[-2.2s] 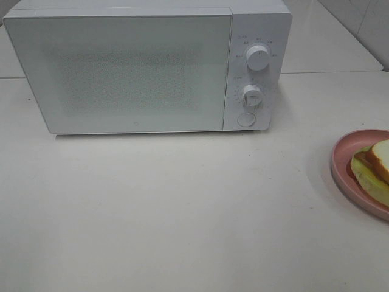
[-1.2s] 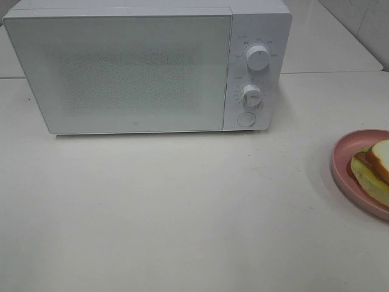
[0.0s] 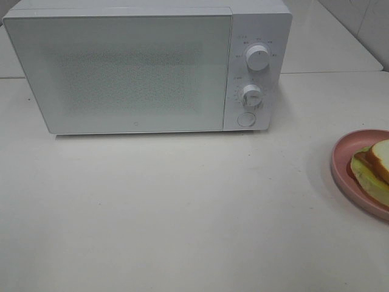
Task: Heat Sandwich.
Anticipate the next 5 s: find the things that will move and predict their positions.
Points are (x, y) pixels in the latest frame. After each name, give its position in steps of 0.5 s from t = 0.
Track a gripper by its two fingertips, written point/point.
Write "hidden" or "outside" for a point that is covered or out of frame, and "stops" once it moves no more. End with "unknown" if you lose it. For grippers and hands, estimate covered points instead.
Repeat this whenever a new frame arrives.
black robot gripper: outside outside outside (357, 106)/(361, 106) (313, 100)/(316, 100) (269, 108)/(272, 108) (248, 114)/(252, 114) (246, 114)/(249, 115) (250, 120)/(252, 120) (255, 132)/(257, 130) (261, 144)/(261, 140)

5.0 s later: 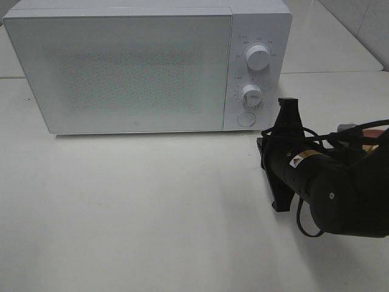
white microwave door: (126, 74) (126, 74) (126, 74) (126, 74) (125, 79) (124, 86) (100, 114) (65, 137) stops
black robot gripper: (261, 144)/(261, 140) (254, 134)/(254, 131) (249, 122)/(249, 118) (245, 121)/(245, 118) (245, 120)/(245, 117) (244, 119)/(244, 116) (244, 119)/(244, 116) (244, 119)/(244, 116) (245, 120)/(245, 117) (253, 124)/(253, 121) (261, 141)/(272, 137)

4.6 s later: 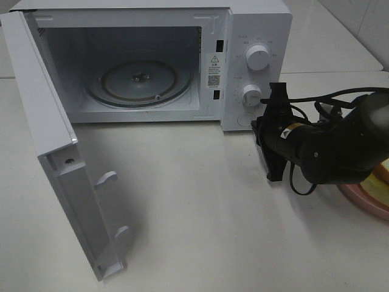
black robot gripper: (255, 125)/(255, 122) (263, 145)/(276, 140) (271, 165)/(298, 158) (285, 175)/(323, 166) (307, 171)/(352, 157) (321, 175)/(375, 156) (322, 187)/(378, 168) (323, 193)/(377, 174) (325, 201)/(375, 183) (326, 206)/(373, 189) (330, 208)/(369, 193)

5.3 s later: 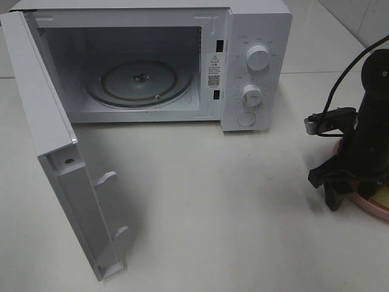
pink plate with sandwich: (388, 175) (388, 174) (388, 175) (388, 175) (385, 170) (380, 163) (370, 165) (353, 169) (322, 161) (290, 156) (260, 153)
black robot gripper: (334, 210)/(364, 197) (353, 198)/(360, 192) (354, 198)/(361, 192) (351, 198)/(358, 191) (349, 195)/(356, 188) (347, 193)/(354, 186) (341, 199)/(348, 192) (335, 204)/(342, 197) (319, 200)/(325, 192) (303, 198)/(308, 189) (283, 194)/(288, 185)

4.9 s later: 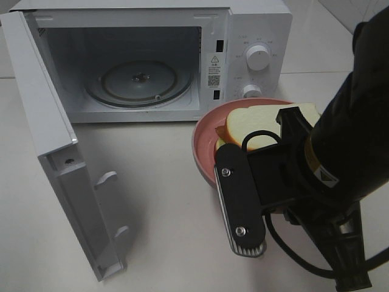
pink plate with sandwich: (264, 153) (242, 153) (230, 154) (217, 148) (211, 143) (200, 134) (182, 125) (165, 115) (154, 115) (142, 111) (134, 104)
black robot gripper: (286, 195)/(291, 186) (272, 190)/(276, 181) (266, 186)/(269, 177) (258, 176)/(262, 167) (256, 168)/(260, 159) (245, 158)/(249, 150) (227, 149)/(230, 141) (206, 137)/(210, 129) (191, 135)/(194, 128) (176, 130)/(179, 123) (164, 123)/(167, 116)

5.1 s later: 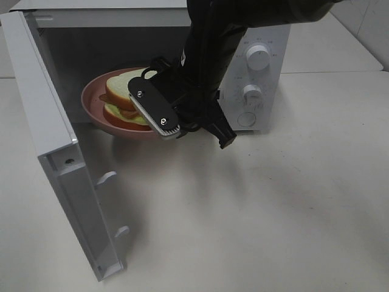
pink plate with sandwich: (132, 103) (128, 95) (125, 89) (126, 85) (127, 80) (134, 79) (141, 78) (146, 77) stops
black robot gripper: (162, 122)/(165, 116) (155, 115)/(158, 108) (149, 110)/(151, 103) (145, 107)/(147, 100) (142, 104)/(143, 97) (146, 103)/(148, 96) (150, 101)/(152, 94) (154, 102)/(155, 92) (155, 105)/(157, 90) (156, 109)/(159, 88) (162, 112)/(166, 86)

